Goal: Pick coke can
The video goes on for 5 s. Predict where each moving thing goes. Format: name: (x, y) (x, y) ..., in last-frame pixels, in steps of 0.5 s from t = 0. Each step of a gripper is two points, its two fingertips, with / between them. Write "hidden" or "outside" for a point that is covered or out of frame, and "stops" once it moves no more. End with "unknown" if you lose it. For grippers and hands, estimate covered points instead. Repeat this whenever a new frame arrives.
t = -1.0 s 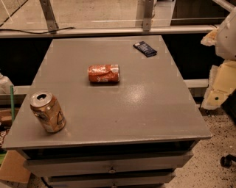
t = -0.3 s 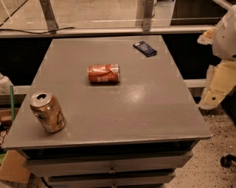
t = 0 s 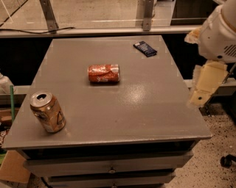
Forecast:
red coke can: (104, 73) (104, 73) (104, 73) (104, 73) (104, 73) (104, 73) (104, 73) (105, 72) (106, 75) (104, 72) (100, 60)
robot gripper: (193, 106)/(186, 40) (168, 102)/(163, 39) (145, 94)/(143, 39) (131, 93)/(131, 44) (118, 92)/(119, 49) (108, 90)/(110, 53) (103, 87)/(106, 58) (104, 81)/(106, 62) (105, 83)/(107, 67) (104, 80)/(106, 64) (99, 69)/(102, 51)

